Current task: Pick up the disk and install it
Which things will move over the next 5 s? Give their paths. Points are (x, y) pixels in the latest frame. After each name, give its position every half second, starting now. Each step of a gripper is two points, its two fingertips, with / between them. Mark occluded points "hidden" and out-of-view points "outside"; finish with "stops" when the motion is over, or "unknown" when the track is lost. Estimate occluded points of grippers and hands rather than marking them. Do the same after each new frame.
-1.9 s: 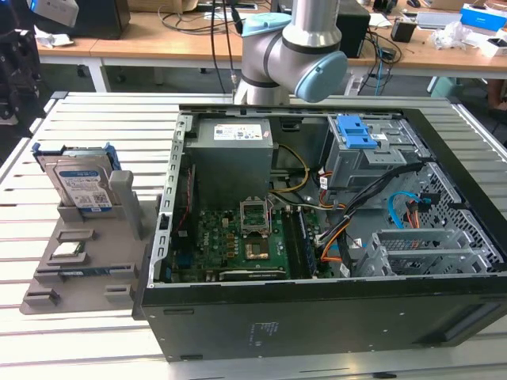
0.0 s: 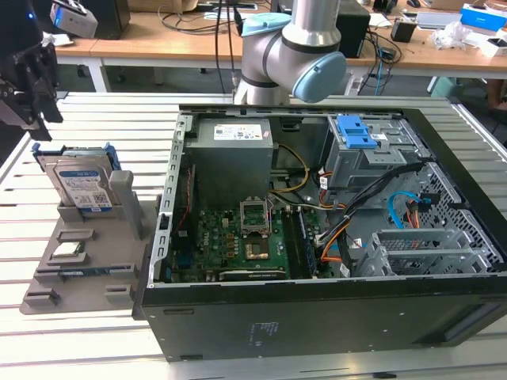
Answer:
black two-finger gripper: (42, 139)/(55, 121) (44, 143)/(57, 125) (47, 149)/(59, 130) (51, 156)/(63, 138) (55, 163)/(67, 146) (58, 168)/(69, 150) (61, 172)/(71, 154) (64, 175)/(74, 158) (67, 178)/(77, 161) (71, 181)/(80, 165) (72, 180)/(79, 167)

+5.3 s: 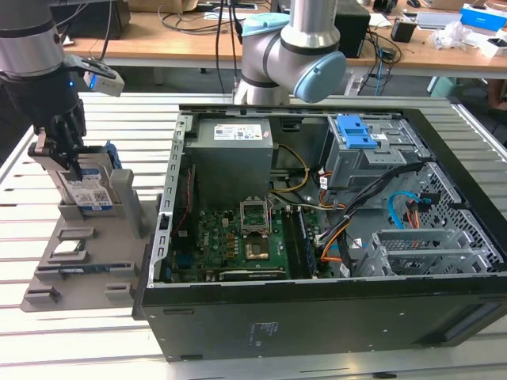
hard disk in blue caddy: (84, 180) (84, 179) (83, 178) (83, 176) (83, 175) (82, 173) (81, 171) (80, 168) (79, 165) (78, 162) (77, 158)
black two-finger gripper: (73, 179)/(78, 169) (72, 178)/(78, 168) (72, 177)/(77, 166) (71, 176)/(77, 165) (71, 175)/(76, 164) (70, 173)/(75, 162) (68, 170)/(74, 159) (66, 166)/(72, 155) (65, 163)/(71, 152) (64, 160)/(69, 149) (62, 156)/(67, 145)

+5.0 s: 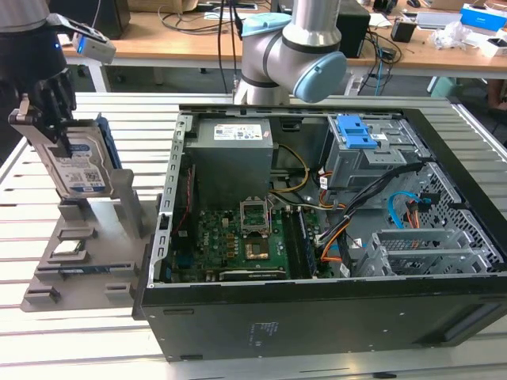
hard disk in blue caddy: (77, 158) (76, 156) (75, 154) (73, 150) (72, 146) (71, 143) (69, 139) (68, 136) (67, 132) (65, 126) (63, 122)
black two-finger gripper: (62, 156)/(67, 145) (60, 153)/(66, 142) (59, 150)/(64, 139) (57, 146)/(62, 135) (55, 143)/(61, 132) (53, 139)/(59, 128) (52, 135)/(57, 124) (50, 132)/(56, 121) (48, 128)/(54, 117) (45, 122)/(51, 111) (43, 117)/(49, 106)

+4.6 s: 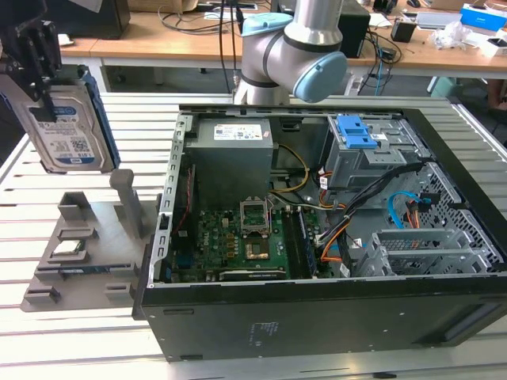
hard disk in blue caddy: (64, 125) (63, 121) (61, 117) (60, 113) (58, 108) (56, 102) (54, 96) (51, 90) (49, 82) (47, 74) (44, 67)
black two-finger gripper: (44, 120)/(51, 109) (42, 116)/(49, 105) (41, 111)/(47, 100) (39, 107)/(45, 96) (36, 102)/(43, 91) (33, 96)/(40, 85) (30, 89)/(37, 78) (27, 82)/(34, 71) (23, 74)/(30, 63) (19, 66)/(27, 55) (15, 58)/(23, 47)

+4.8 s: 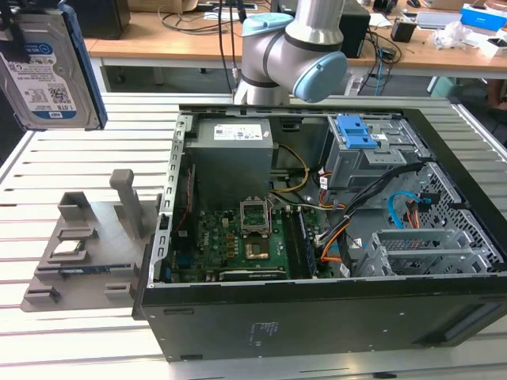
hard disk in blue caddy: (45, 70) (43, 63) (41, 54) (37, 44) (34, 36) (31, 27) (29, 21) (26, 16) (31, 16) (38, 16) (48, 16)
black two-finger gripper: (17, 61)/(25, 50) (13, 53)/(21, 42) (8, 43)/(17, 32) (3, 33)/(12, 22) (1, 24)/(8, 13) (0, 14)/(3, 3) outside outside outside outside outside

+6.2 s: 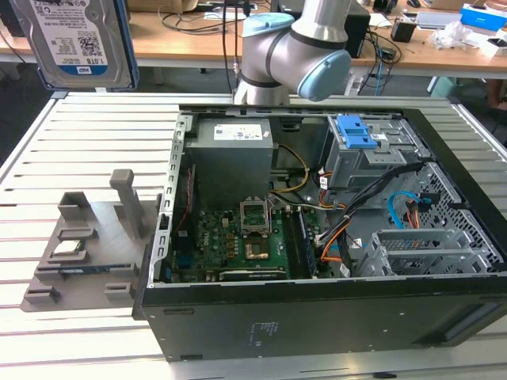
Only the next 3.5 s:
hard disk in blue caddy: (73, 17) (83, 17) (93, 17) (108, 17) (121, 17) (132, 17) (143, 18) (159, 18)
black two-finger gripper: (48, 2)/(56, 0) (60, 2)/(68, 0) (71, 2)/(78, 0) (87, 3)/(93, 0) (101, 4)/(107, 0) (112, 4)/(118, 0) (126, 4)/(130, 0) (143, 5)/(147, 0)

